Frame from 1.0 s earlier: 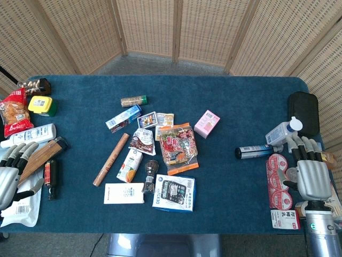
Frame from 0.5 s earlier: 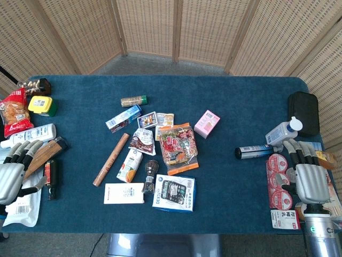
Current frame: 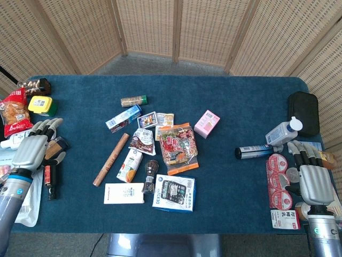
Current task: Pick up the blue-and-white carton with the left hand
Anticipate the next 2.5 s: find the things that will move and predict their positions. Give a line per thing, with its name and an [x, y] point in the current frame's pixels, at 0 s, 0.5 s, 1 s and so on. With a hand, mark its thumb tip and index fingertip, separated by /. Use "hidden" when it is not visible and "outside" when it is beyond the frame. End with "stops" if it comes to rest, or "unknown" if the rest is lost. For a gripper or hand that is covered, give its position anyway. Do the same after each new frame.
blue-and-white carton: [124, 119] [124, 119] [124, 119] [125, 119] [126, 120] [113, 106]
left hand: [64, 153]/[62, 119] [95, 138]/[95, 109] [114, 133]/[112, 107] [127, 130]/[123, 107] [128, 127]/[125, 110] [112, 116]/[110, 95]
right hand: [280, 176]/[289, 142] [288, 176]/[299, 145] [298, 181]/[312, 148] [305, 183]/[322, 152] [309, 187]/[332, 154] [300, 182]/[316, 150]

